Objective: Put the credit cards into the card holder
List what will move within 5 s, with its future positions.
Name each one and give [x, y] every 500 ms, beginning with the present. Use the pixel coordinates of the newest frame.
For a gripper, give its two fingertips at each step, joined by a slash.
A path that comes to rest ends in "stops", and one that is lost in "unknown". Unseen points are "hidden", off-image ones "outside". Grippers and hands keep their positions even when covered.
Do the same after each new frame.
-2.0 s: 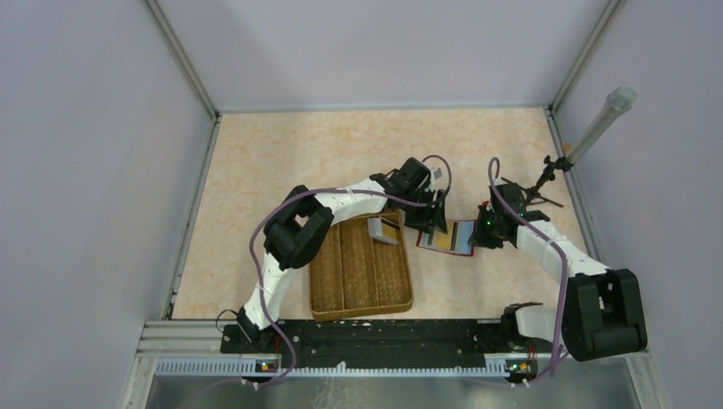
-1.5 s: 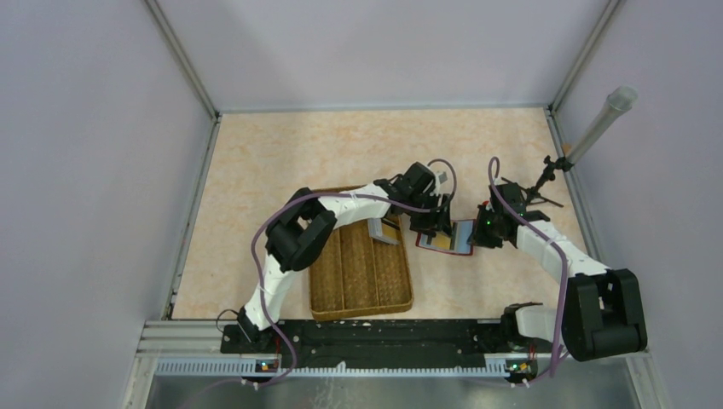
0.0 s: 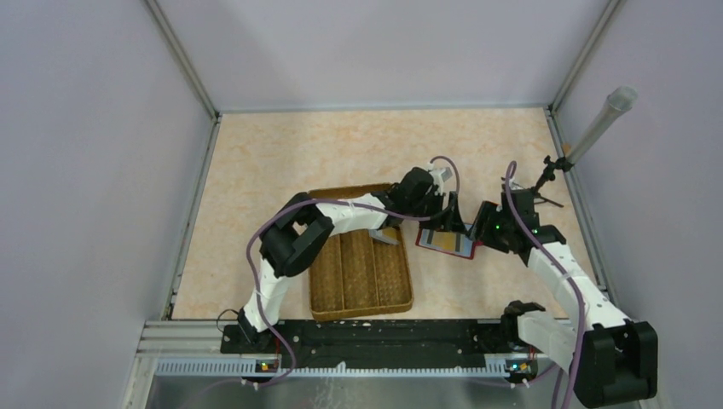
robot's left gripper: [448, 229]/[466, 231] [437, 222]/[457, 223] [437, 230]/[457, 229] [446, 231]/[464, 230] [451, 233]/[469, 231] [453, 233]/[471, 232] [440, 226]/[460, 226] [431, 222]/[444, 224] [424, 229]/[433, 230] stops
robot's right gripper: [469, 235]/[485, 240] [469, 236]/[484, 241] [472, 245]/[481, 249] [471, 244]/[476, 246] [471, 244]/[476, 246] [474, 240]/[479, 243] [476, 240]/[483, 244] [468, 240]/[475, 244] [465, 240]/[471, 243] [463, 242]/[467, 244] [457, 238]/[461, 240]

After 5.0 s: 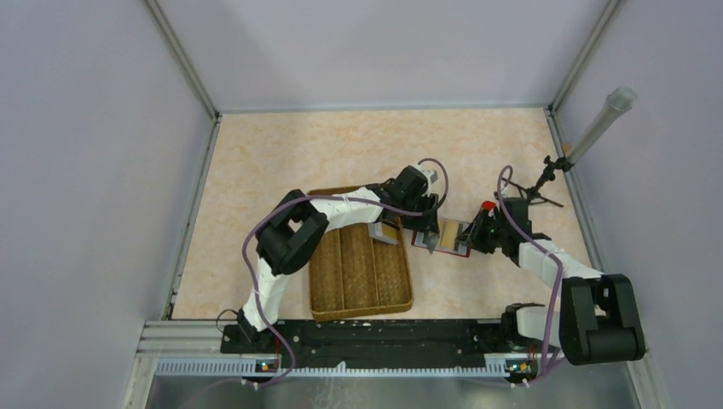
red card holder: [442, 237] [442, 237] [441, 236] [437, 235] [441, 224] [444, 214] [440, 220] [435, 227] [431, 228] [439, 229] [445, 232]
robot's left gripper: [426, 230]/[437, 232] [426, 228]/[439, 230] [421, 222]/[438, 225] [422, 222]/[439, 224] [425, 207]/[443, 210] [429, 202]/[446, 205] [418, 202]/[435, 204] [413, 203]/[431, 204] [410, 200]/[427, 201] [408, 199]/[425, 200] [410, 205]/[428, 206]
robot's right gripper: [458, 238]/[462, 240] [460, 235]/[469, 239] [478, 232]/[494, 238] [479, 237]/[479, 237] [472, 207]/[472, 207] [468, 187]/[468, 187] [461, 176]/[461, 176] [440, 204]/[440, 204] [432, 199]/[432, 199] [455, 211]/[455, 211] [456, 215]/[478, 218]

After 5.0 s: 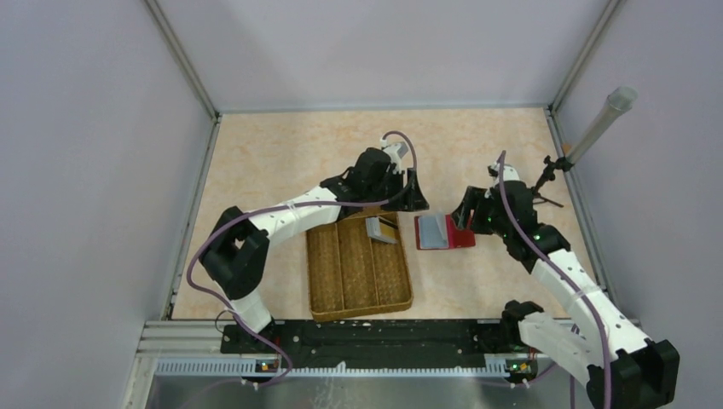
robot's left gripper: [409, 205]/[427, 205] [391, 199]/[410, 198] [377, 195]/[396, 193] [356, 199]/[377, 198] [323, 196]/[349, 200] [315, 196]/[343, 201] stops
robot's right gripper: [455, 214]/[473, 216] [422, 231]/[432, 230] [438, 228]/[451, 227] [442, 235]/[463, 237] [407, 217]/[431, 213] [364, 228]/[388, 221] [359, 235]/[384, 227] [354, 234]/[375, 226] [362, 230]/[372, 226] stops

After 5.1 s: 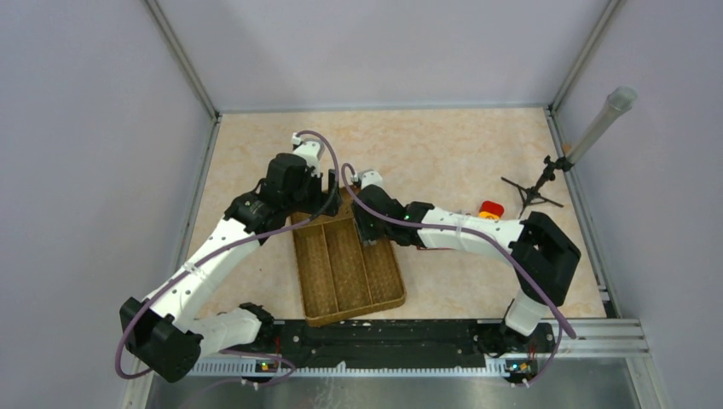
gold credit card: hidden hidden hidden hidden hidden hidden [366, 224] [397, 199] [392, 236] [391, 242] [406, 228]
robot's left gripper: [311, 195]/[340, 200] [311, 195]/[340, 200] [311, 195]/[340, 200] [311, 195]/[340, 200] [311, 195]/[340, 200] [311, 195]/[340, 200] [311, 195]/[340, 200] [336, 195]/[360, 206] [382, 232]/[387, 241] [398, 251]/[398, 251] [414, 226]/[414, 226]
robot's right gripper: [359, 229]/[368, 225] [358, 226]/[366, 223] [352, 232]/[372, 226] [350, 239]/[368, 233] [345, 236]/[363, 230] [352, 231]/[359, 228] [364, 224]/[364, 224] [401, 194]/[401, 194] [399, 234]/[399, 234] [396, 236]/[399, 228] [405, 226]/[410, 222]

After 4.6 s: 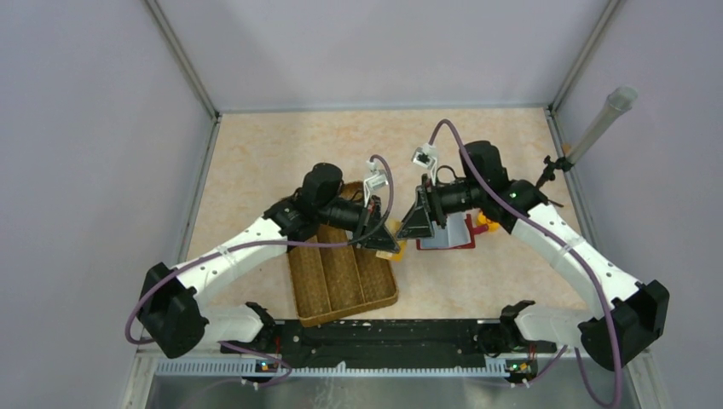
gold credit card: [391, 242] [409, 226] [417, 219] [422, 216] [463, 215] [458, 225] [454, 229] stops
robot's left gripper: [399, 248]/[399, 248] [418, 226]/[418, 226] [423, 226]/[423, 226] [421, 218]/[431, 224] [423, 213]/[445, 214] [414, 229]/[433, 230] [412, 232]/[429, 233] stops
robot's right gripper: [396, 234]/[401, 224] [405, 223]/[409, 219] [413, 208]/[415, 206] [424, 202]/[424, 202] [467, 204]/[467, 204] [457, 215]/[457, 215] [454, 216]/[454, 216] [454, 220]/[454, 220] stops

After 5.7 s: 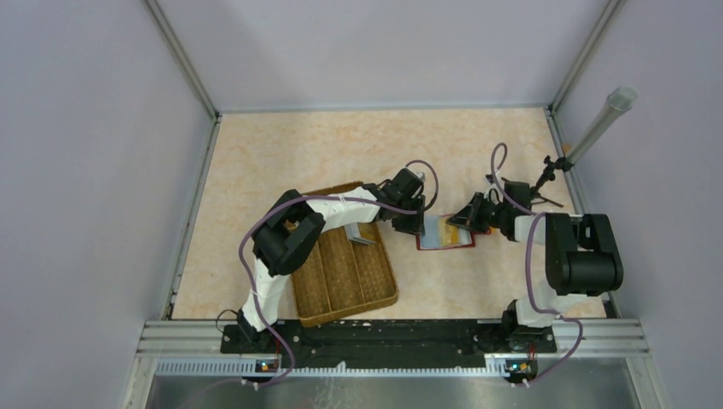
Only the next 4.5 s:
robot's right gripper: [447, 221]/[447, 221] [445, 220]/[445, 220] [446, 219]/[446, 219] [447, 218]/[447, 218] [446, 217]/[446, 217] [445, 219]/[445, 219] [441, 218]/[446, 220] [447, 218]/[459, 221] [440, 226]/[447, 227] [432, 224]/[445, 227]

